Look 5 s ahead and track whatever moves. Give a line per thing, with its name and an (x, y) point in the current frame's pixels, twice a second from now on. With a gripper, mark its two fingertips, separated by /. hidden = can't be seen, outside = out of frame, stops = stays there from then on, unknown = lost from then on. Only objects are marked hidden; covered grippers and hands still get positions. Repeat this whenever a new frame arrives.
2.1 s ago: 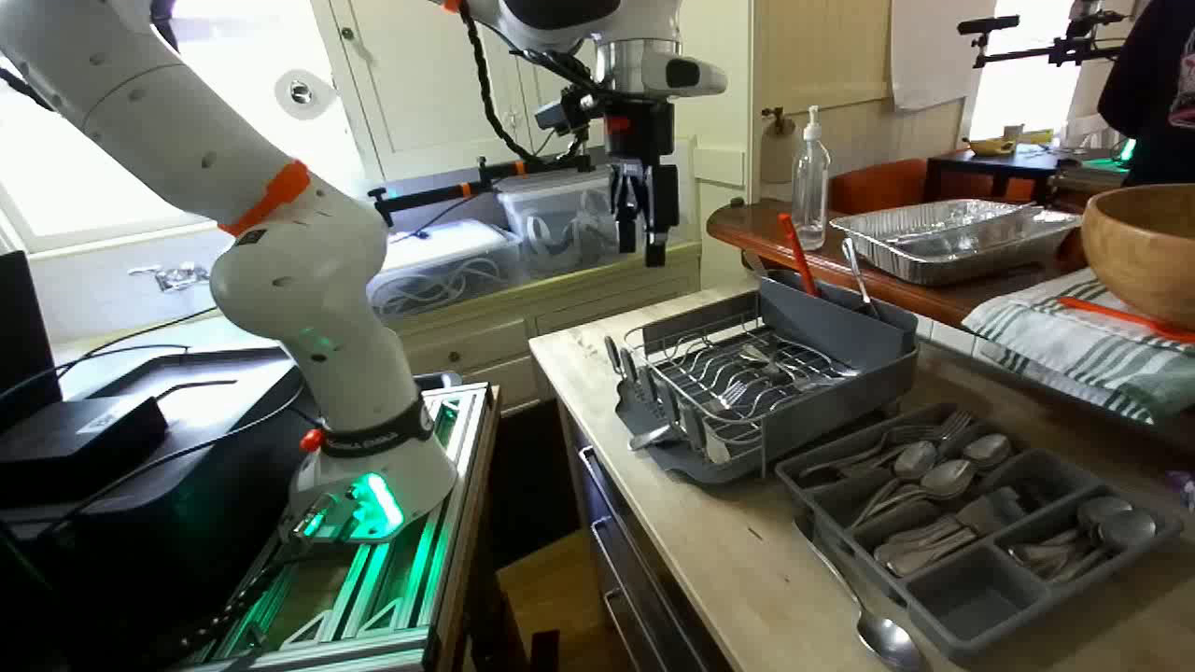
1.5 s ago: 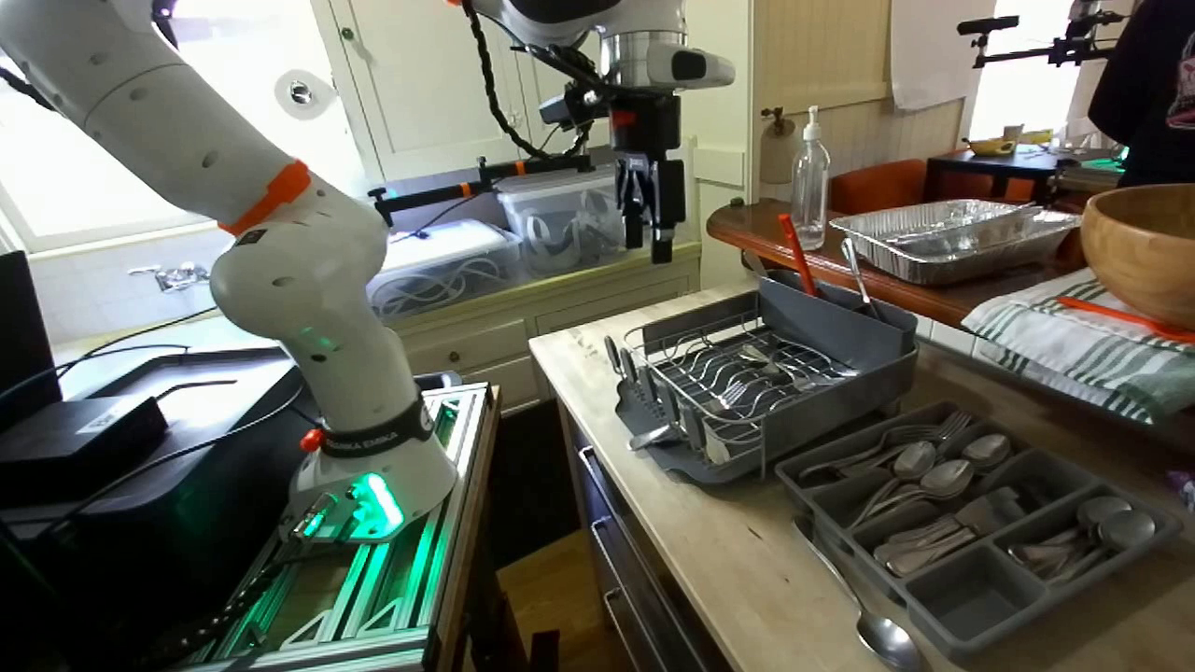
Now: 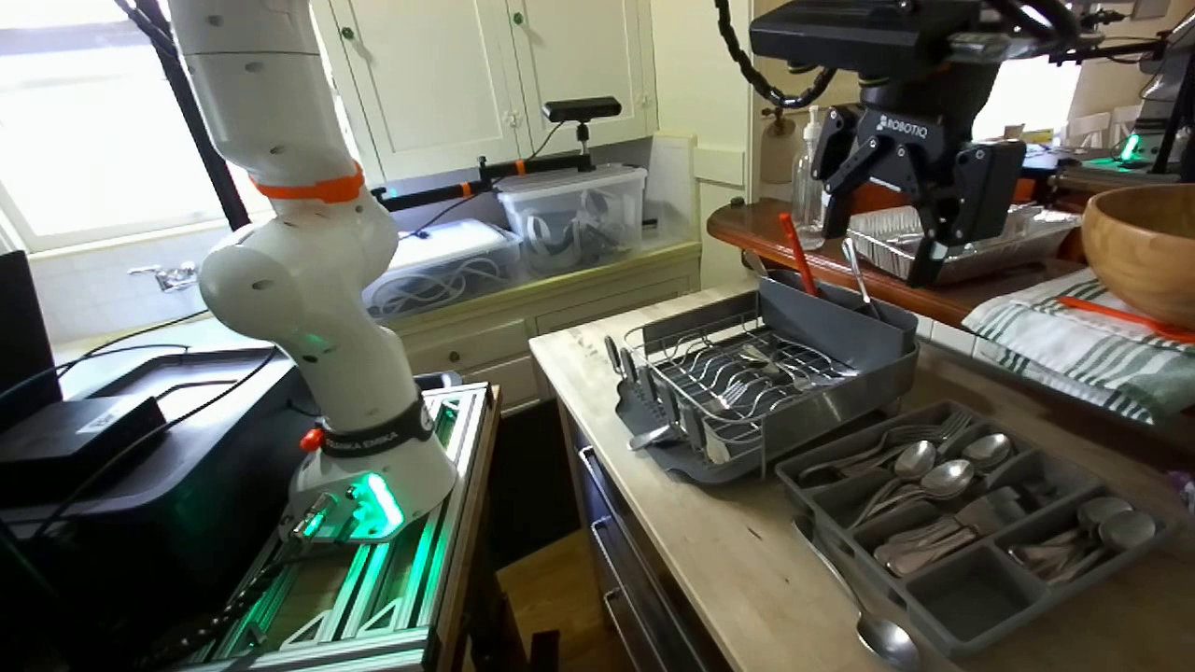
gripper: (918, 286)/(835, 242) (923, 277)/(842, 231) (1101, 389)/(972, 315) outside/(1159, 480) outside outside outside outside outside outside outside

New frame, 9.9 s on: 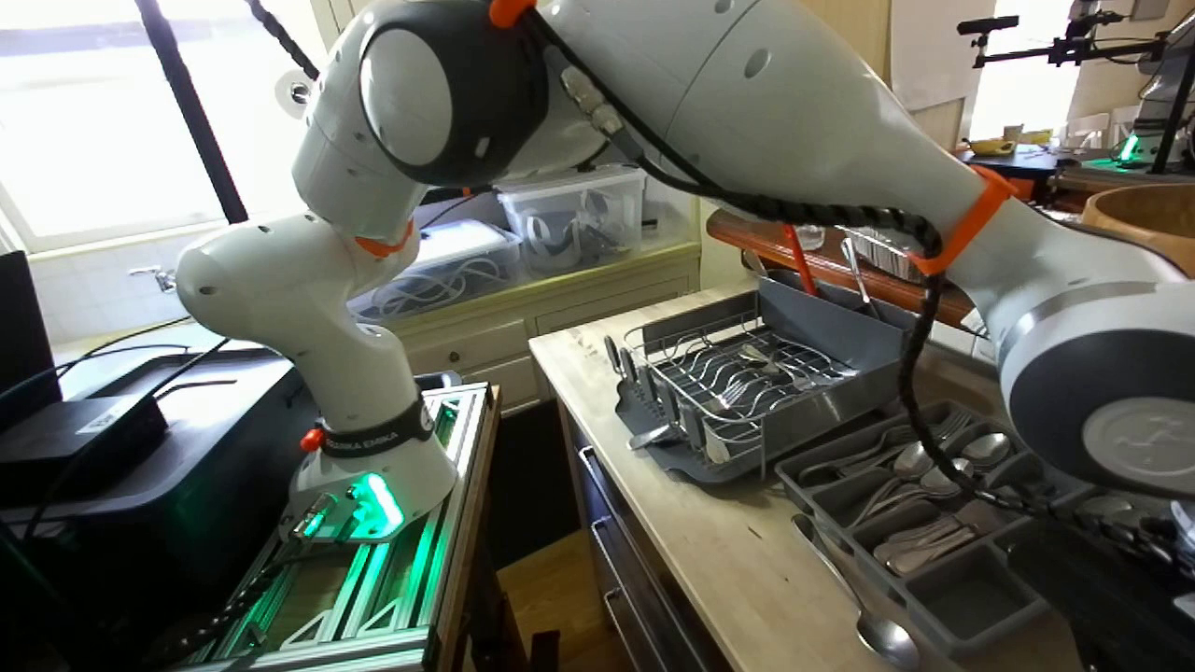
silver table knife: hidden (1001, 639) (921, 588) (926, 571) (937, 526) (943, 519) stops
gripper: outside outside/(959, 657) (919, 614)/(904, 599) (928, 595)/(913, 581) (938, 541)/(924, 530) (946, 528)/(921, 507) (985, 540)/(912, 486) (929, 486)/(839, 442) (851, 412)/(767, 387) (836, 407)/(755, 384) (820, 367)/(748, 356)

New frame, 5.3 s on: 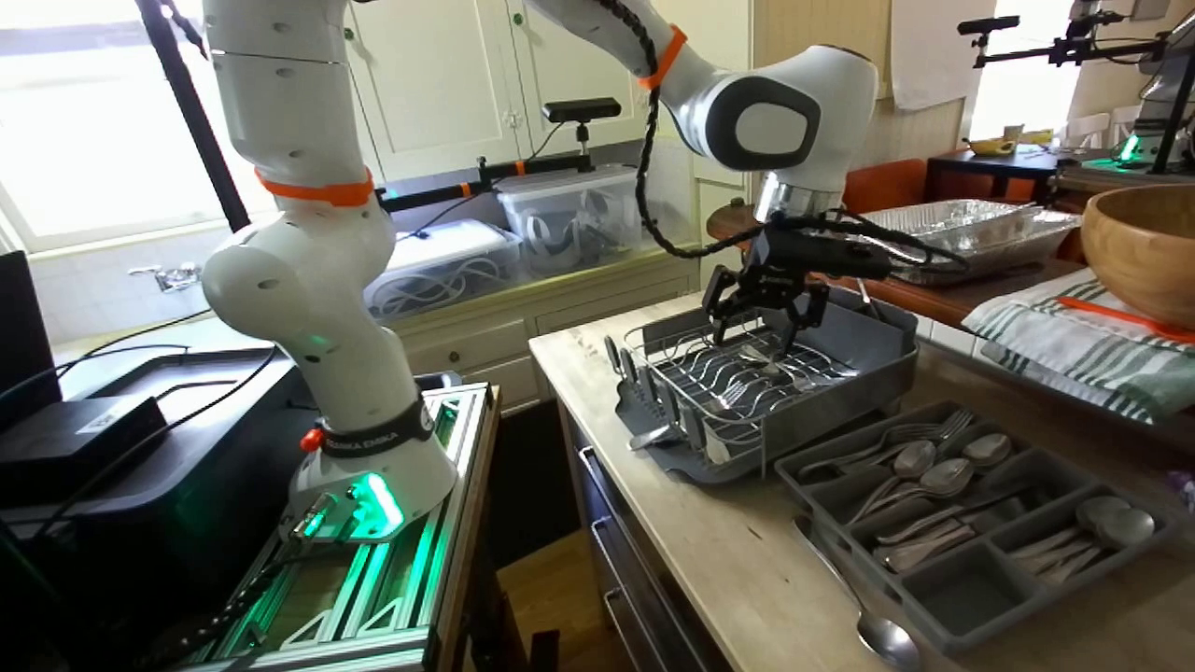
silver fork: (687, 418) (687, 418) (687, 418) (687, 418) (687, 418) (687, 418) (687, 418) (687, 418) (685, 419) (682, 419) (735, 426)
gripper: (782, 353)/(721, 346) (731, 364)/(678, 356) (718, 364)/(672, 361) (732, 359)/(688, 361) (740, 353)/(697, 357) (745, 360)/(704, 366) (750, 369)/(709, 376) (750, 380)/(711, 385) (737, 391)/(717, 394) (733, 393)/(730, 394) (741, 388)/(738, 389)

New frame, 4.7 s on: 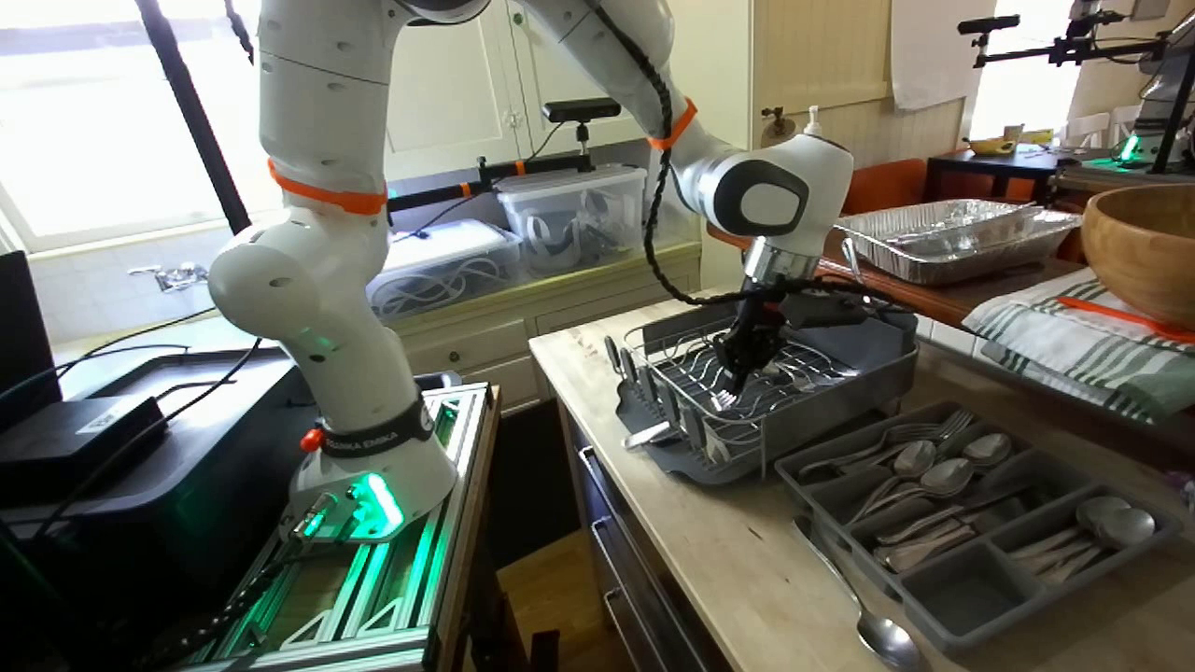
silver fork: (682, 418) (782, 432) (883, 446) (896, 448) stops
gripper: (734, 393)/(731, 393) (775, 365)/(772, 366) (831, 302)/(828, 303) (835, 288)/(823, 292) (829, 301)/(796, 310) (815, 326)/(775, 337) (789, 360)/(758, 371) (798, 369)/(772, 383) (799, 373)/(777, 389) (794, 382)/(786, 389) (794, 380)/(793, 381)

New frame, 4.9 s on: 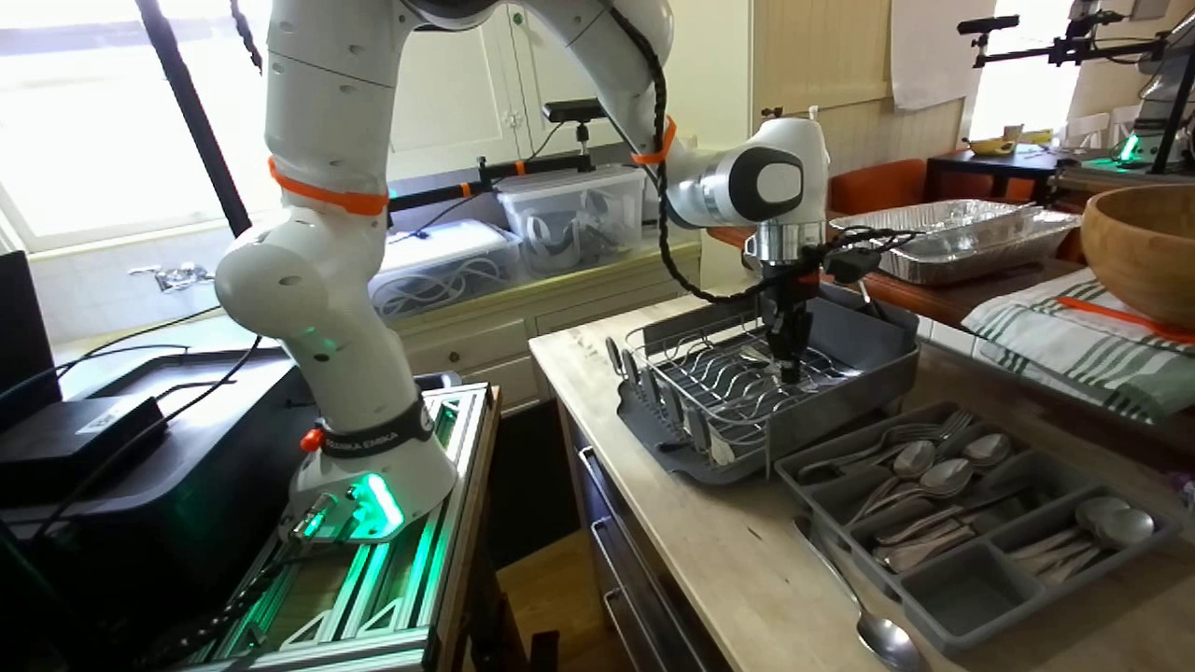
silver fork: (760, 399) (756, 375) (783, 309) (829, 278) (862, 337) (858, 368) (849, 394) (846, 416) (853, 426) (852, 444) (874, 459)
gripper: (793, 381)/(792, 382) (808, 346)/(807, 347) (827, 258)/(827, 258) (886, 221)/(885, 221) (943, 285)/(941, 284) (924, 347)/(922, 347) (907, 367)/(907, 367) (907, 380)/(908, 381) (912, 393)/(913, 394) (905, 414)/(906, 415) (935, 434)/(936, 435)

